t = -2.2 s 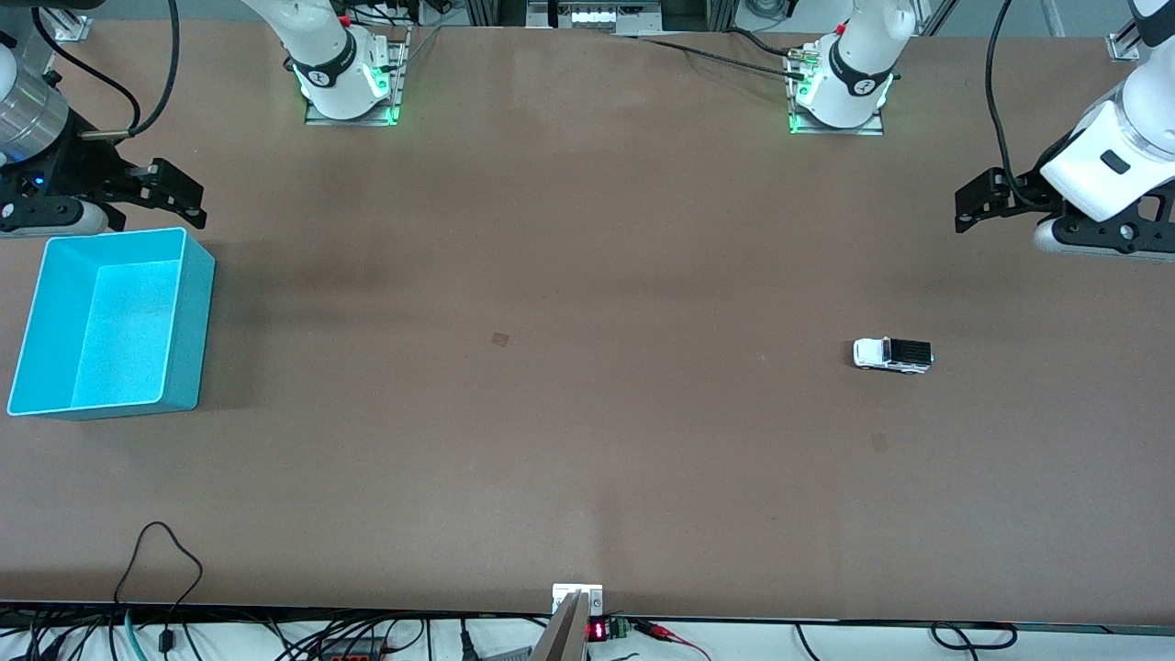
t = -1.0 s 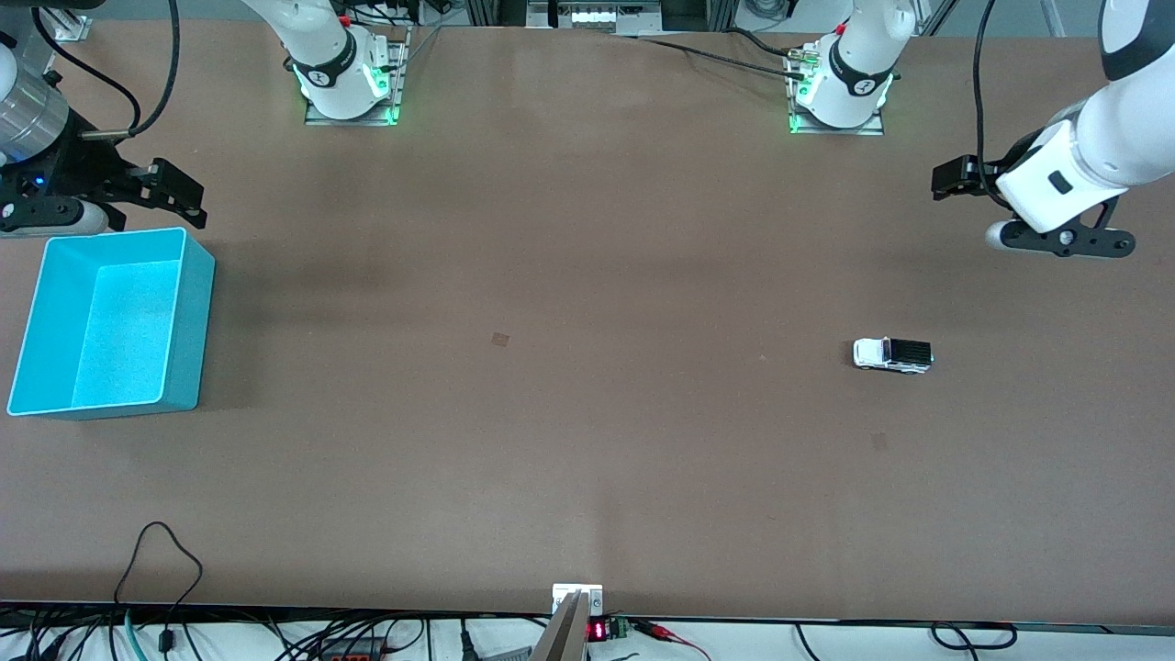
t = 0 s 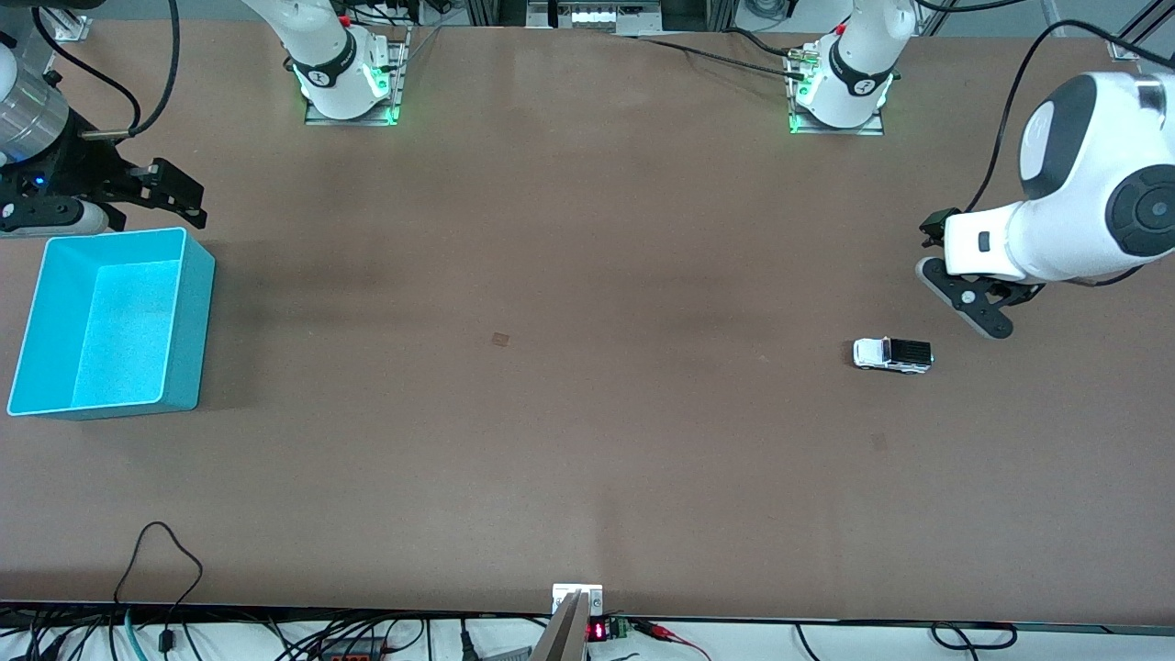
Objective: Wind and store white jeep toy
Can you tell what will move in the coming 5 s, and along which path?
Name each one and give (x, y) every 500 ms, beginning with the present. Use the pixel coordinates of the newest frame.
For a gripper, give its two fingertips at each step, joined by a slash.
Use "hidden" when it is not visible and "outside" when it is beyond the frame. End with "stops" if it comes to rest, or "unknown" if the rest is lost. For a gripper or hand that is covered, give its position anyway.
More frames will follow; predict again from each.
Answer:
white toy jeep with black roof: (892, 354) (892, 354) (892, 354) (892, 354) (892, 354) (892, 354) (907, 353) (956, 351) (1003, 350) (1003, 349) (980, 349)
robot's left gripper: (931, 242)/(978, 283) (934, 283)/(955, 334) (914, 309)/(925, 357) (907, 323)/(918, 368) (894, 334)/(902, 370) (895, 343)/(899, 367) (902, 340)/(907, 364) (959, 338)/(965, 361) (1010, 338)/(1017, 362) (998, 330)/(1007, 364) (1005, 311)/(1012, 358)

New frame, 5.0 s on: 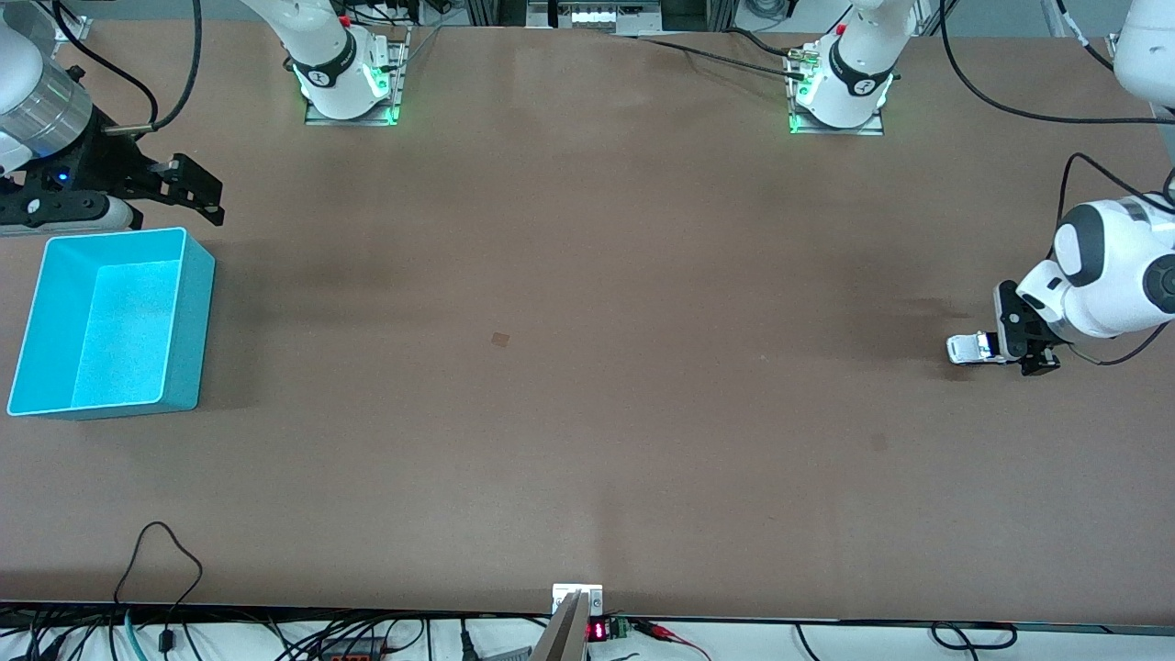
white toy jeep with black roof: (988, 349) (893, 351) (798, 353) (683, 356) (545, 360) (411, 365) (310, 366) (256, 367) (246, 367) stops
robot's left gripper: (1004, 313)/(1011, 360) (1011, 290)/(1016, 343) (975, 277)/(990, 334) (936, 260)/(977, 311) (928, 251)/(991, 281) (989, 247)/(1062, 258) (968, 235)/(1041, 242) stops
robot's right gripper: (143, 224)/(217, 219) (143, 224)/(217, 220) (139, 225)/(213, 222) (136, 226)/(211, 223) (132, 228)/(207, 225) (141, 245)/(212, 244) (154, 258)/(223, 250) (187, 293)/(242, 260) (233, 365)/(263, 318) (236, 395)/(253, 347) (235, 393)/(251, 348)

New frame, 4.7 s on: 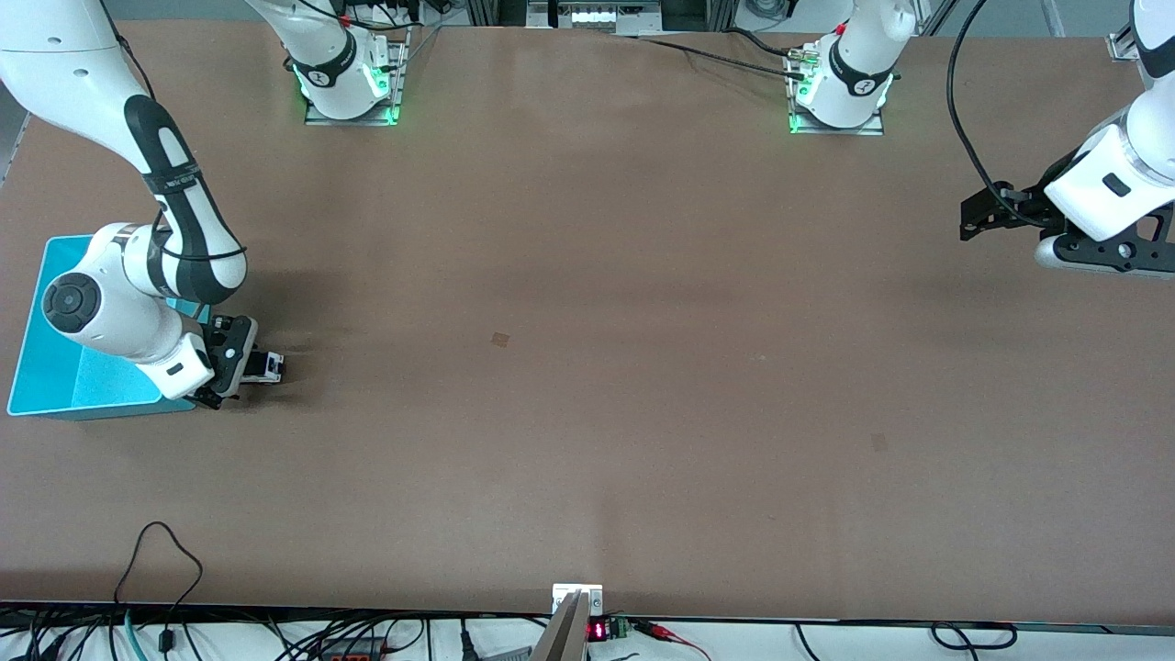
white toy jeep with black roof: (246, 367) (246, 367) (241, 375) (216, 389) (148, 380) (82, 340) (94, 311) (129, 308) stops
robot's right gripper: (233, 395)/(249, 349) (243, 382)/(253, 353) (241, 388)/(250, 362) (207, 408)/(222, 381) (132, 390)/(161, 369) (61, 348)/(95, 337) (79, 317)/(108, 313) (116, 314)/(142, 312) (107, 315)/(144, 311) (76, 324)/(128, 309) (58, 342)/(120, 318)

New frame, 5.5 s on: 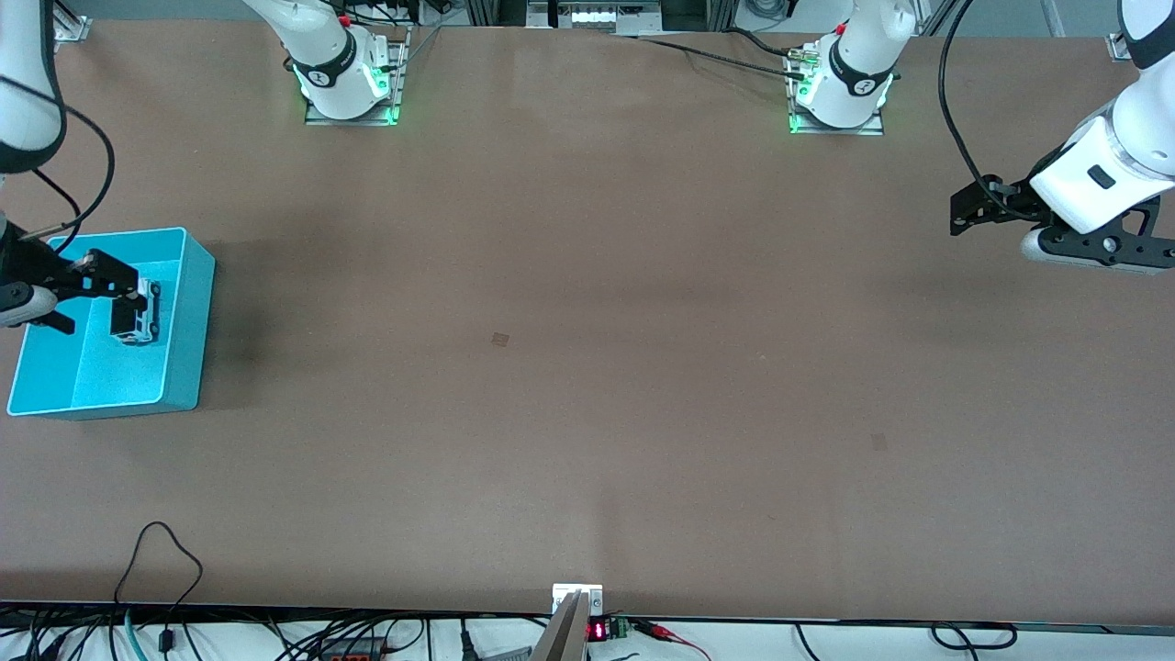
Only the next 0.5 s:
robot's right gripper: (76, 326)/(143, 306) (126, 256)/(194, 250)

